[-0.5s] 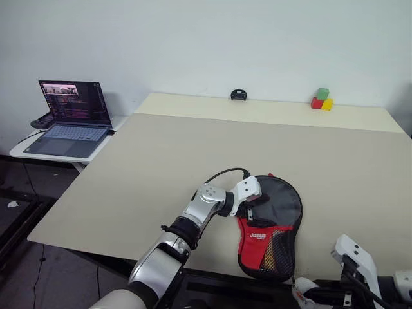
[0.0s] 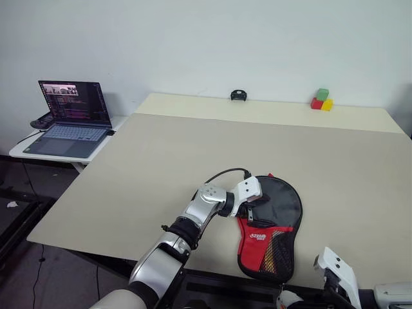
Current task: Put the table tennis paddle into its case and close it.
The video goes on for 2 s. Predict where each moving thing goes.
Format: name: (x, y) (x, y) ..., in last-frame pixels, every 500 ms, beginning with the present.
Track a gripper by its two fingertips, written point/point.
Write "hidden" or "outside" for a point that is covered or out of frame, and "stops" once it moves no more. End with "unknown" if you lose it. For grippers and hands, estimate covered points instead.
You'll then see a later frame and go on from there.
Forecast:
white zipper pull charm: (290, 305) (281, 304) (272, 303) (267, 294) (265, 289)
red and black paddle case: (269, 226) (269, 226) (269, 226) (267, 226) (259, 224)
left gripper: (270, 198)/(277, 225) (272, 198)/(279, 225) (273, 198)/(281, 225) (265, 194)/(274, 221) (224, 178)/(237, 201)
right gripper: (288, 298)/(288, 308) (293, 276)/(289, 291) (297, 253)/(291, 274) (308, 214)/(297, 234) (325, 176)/(312, 191)

